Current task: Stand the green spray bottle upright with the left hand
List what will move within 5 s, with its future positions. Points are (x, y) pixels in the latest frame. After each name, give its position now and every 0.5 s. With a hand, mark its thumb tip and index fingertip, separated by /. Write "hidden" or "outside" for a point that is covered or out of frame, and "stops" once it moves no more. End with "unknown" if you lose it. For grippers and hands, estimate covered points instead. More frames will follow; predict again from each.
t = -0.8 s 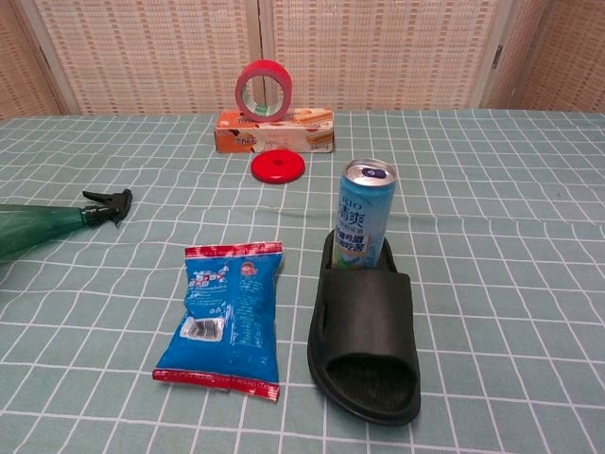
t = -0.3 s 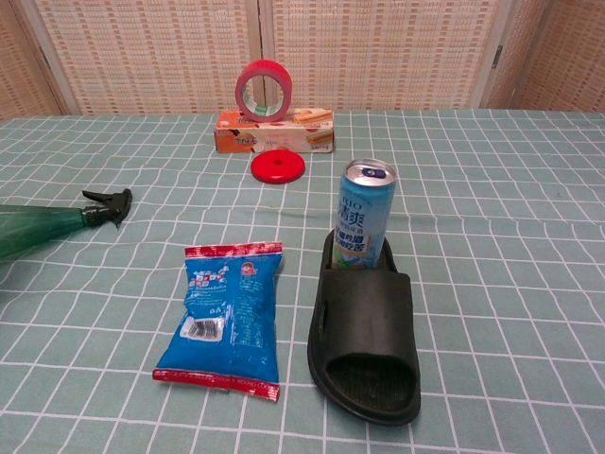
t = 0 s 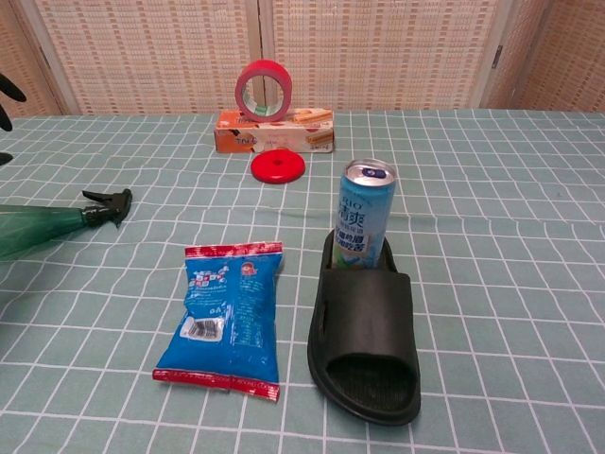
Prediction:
green spray bottle: (33, 227) (33, 227) (33, 227) (33, 227) (33, 227) (36, 221) (46, 196) (106, 133) (146, 103) (157, 90) (158, 92)
left robot hand: (12, 157)/(26, 99) (113, 195)/(123, 142) (107, 208)/(108, 155) (76, 220)/(78, 169) (68, 229)/(71, 191) (71, 222)/(69, 197) (92, 182)/(83, 165) (142, 85)/(132, 72) (154, 35)/(143, 27) (140, 13)/(129, 8) (136, 16)/(127, 10)

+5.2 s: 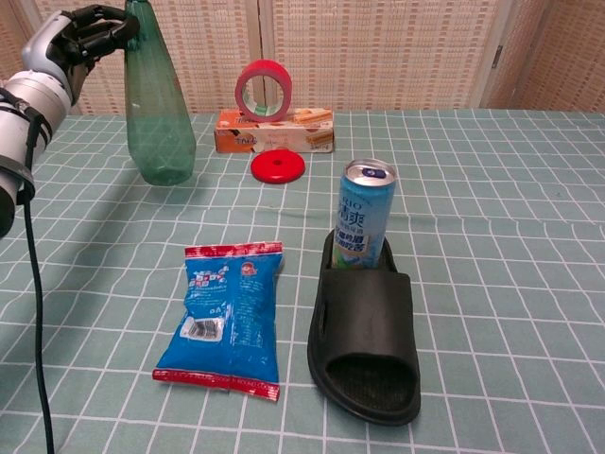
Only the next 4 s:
green spray bottle: (156, 96) (156, 113) (144, 117) (132, 120) (121, 120) (106, 125) stops
left robot hand: (137, 23)/(130, 16) (138, 48)/(132, 41) (124, 52)/(117, 38) (114, 56)/(104, 28) (106, 61)/(89, 19) (103, 74)/(82, 29) (93, 86)/(73, 37) (36, 84)/(21, 23) (0, 102)/(0, 40)

